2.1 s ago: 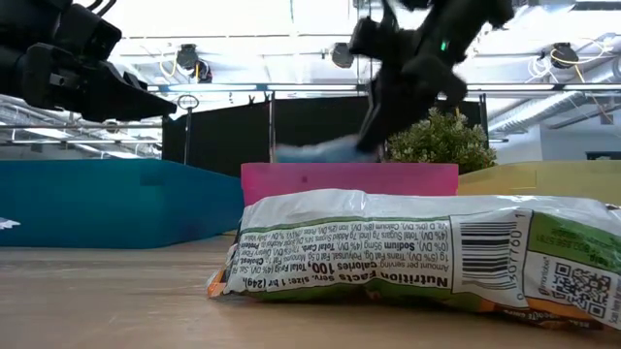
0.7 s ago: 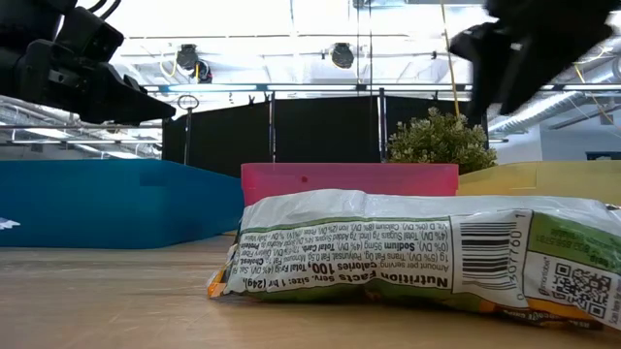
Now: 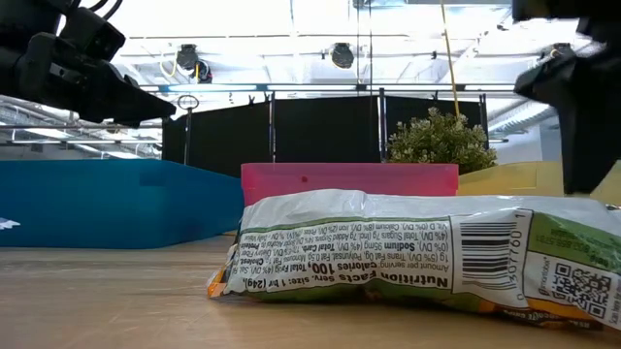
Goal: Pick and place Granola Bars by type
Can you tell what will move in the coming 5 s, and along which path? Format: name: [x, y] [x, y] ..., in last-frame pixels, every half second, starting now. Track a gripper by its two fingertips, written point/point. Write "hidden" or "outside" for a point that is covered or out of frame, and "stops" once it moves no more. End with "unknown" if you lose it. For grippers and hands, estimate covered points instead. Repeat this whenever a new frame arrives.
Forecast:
blue and red granola bar: hidden hidden [615, 206] [599, 137] [575, 132] hidden hidden hidden hidden hidden hidden
robot's left gripper: [174, 109]/[171, 107] [174, 109]/[171, 107] [168, 105]/[163, 103] [167, 104]/[163, 103] [167, 104]/[163, 103] [167, 104]/[163, 103] [171, 89]/[166, 87] [184, 103]/[184, 102] [222, 61]/[221, 58] [277, 2]/outside [316, 100]/[250, 66]
robot's right gripper: outside/[596, 185] outside/[615, 211] outside outside/[613, 178] [525, 125]/[520, 124] [531, 204]/[526, 203] [536, 167]/[525, 169] [441, 47]/[440, 47] [430, 77]/[430, 77] stops

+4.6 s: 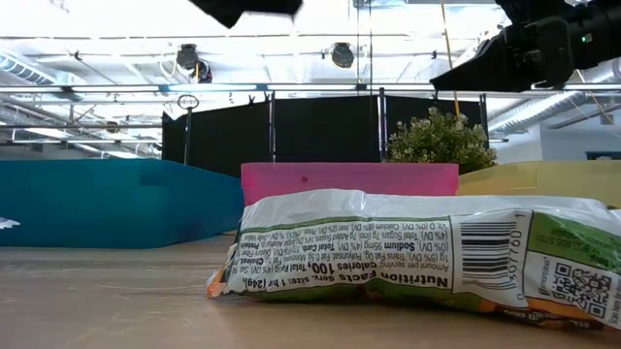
green and white granola bar: [427, 254] [433, 253] [440, 253] [446, 252] [435, 197] [352, 70] hidden hidden hidden hidden hidden
robot's left gripper: outside [313, 116]/[250, 92] [318, 225]/[263, 237] [356, 238]/[340, 247] [334, 207]/[330, 207] [304, 16]/[302, 14] [301, 201]/[300, 203] [313, 127]/[310, 127] [230, 3]/outside outside [173, 71]/[171, 70]
robot's right gripper: [433, 76]/[433, 76] [434, 79]/[434, 79] [435, 81]/[435, 81] [441, 90]/[441, 90] [441, 90]/[441, 90] [441, 92]/[441, 92] [443, 96]/[443, 96] stops

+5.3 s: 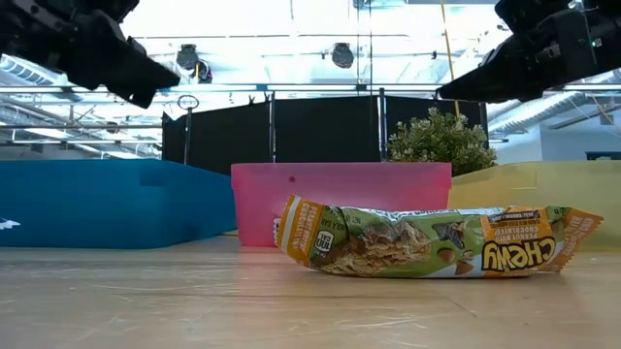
white granola bar: [5, 224] [5, 224] [5, 224] [5, 224] [5, 224] [12, 218] [85, 127] hidden hidden hidden hidden
robot's left gripper: [175, 76]/[174, 76] [140, 98]/[139, 98] [74, 113]/[2, 91] outside outside outside [58, 95]/[51, 95] [99, 181]/[93, 183] [137, 122]/[118, 123] [195, 52]/[194, 52] [192, 64]/[189, 62]
robot's right gripper: [440, 84]/[440, 84] [441, 89]/[441, 89] [440, 86]/[440, 86] [439, 83]/[439, 83] [437, 75]/[437, 75] [437, 74]/[437, 74] [437, 74]/[437, 74] [437, 74]/[437, 74] [437, 74]/[437, 74] [434, 46]/[434, 46] [398, 48]/[398, 48]

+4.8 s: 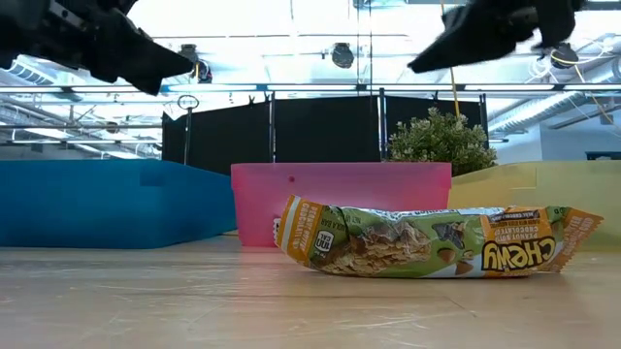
green and orange Chewy granola bar: [435, 240] [435, 240] [435, 240] [426, 239] [405, 197] [371, 148] [326, 116] hidden hidden hidden hidden
robot's left gripper: [191, 63]/[190, 63] [191, 70]/[187, 68] [191, 66]/[189, 65] [193, 59]/[190, 58] [193, 60]/[189, 58] [194, 58]/[190, 56] [194, 55]/[190, 55] [194, 56]/[190, 55] [194, 60]/[190, 59] [193, 62]/[189, 60] [189, 76]/[185, 75]
robot's right gripper: [413, 59]/[413, 59] outside [438, 101]/[406, 113] [456, 222]/[430, 209] [459, 274]/[449, 266] [362, 83]/[359, 85] [345, 154]/[344, 154] [360, 165]/[358, 165] [530, 83]/[510, 95] outside outside

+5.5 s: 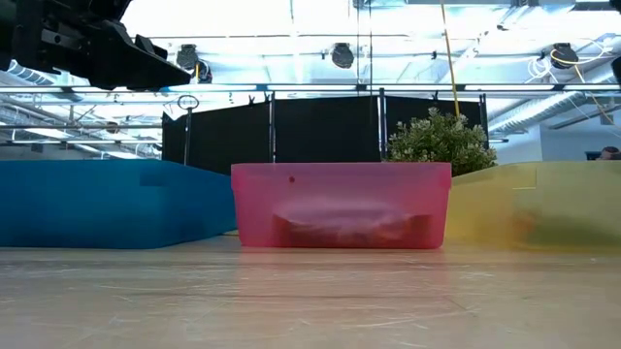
blue and red granola bar: hidden [604, 149] [557, 158] hidden hidden hidden hidden hidden hidden hidden hidden
robot's left gripper: [189, 77]/[185, 76] [189, 76]/[185, 75] [189, 77]/[185, 76] [190, 77]/[186, 76] [191, 69]/[189, 69] [193, 43]/[193, 43] [174, 68]/[174, 68] [163, 63]/[163, 63] [158, 74]/[158, 74] [150, 85]/[150, 85] [152, 94]/[151, 94]
robot's right gripper: outside outside [556, 164]/[552, 164] [539, 180]/[519, 179] [486, 93]/[478, 94] [484, 42]/[484, 42] [499, 52]/[499, 52] [496, 81]/[496, 81] [498, 86]/[498, 86] [505, 84]/[505, 84] [505, 91]/[505, 91]

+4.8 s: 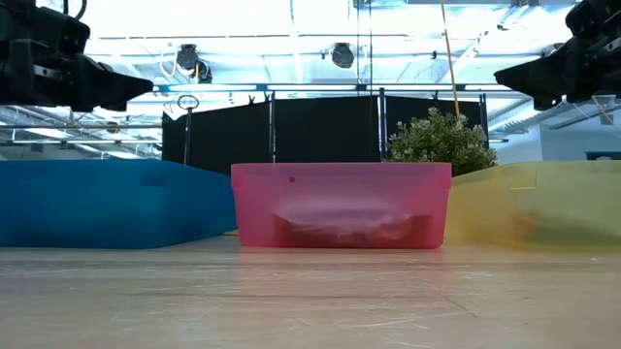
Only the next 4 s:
robot's left gripper: [150, 88]/[150, 88] [158, 117]/[158, 117] [159, 123]/[157, 122] stops

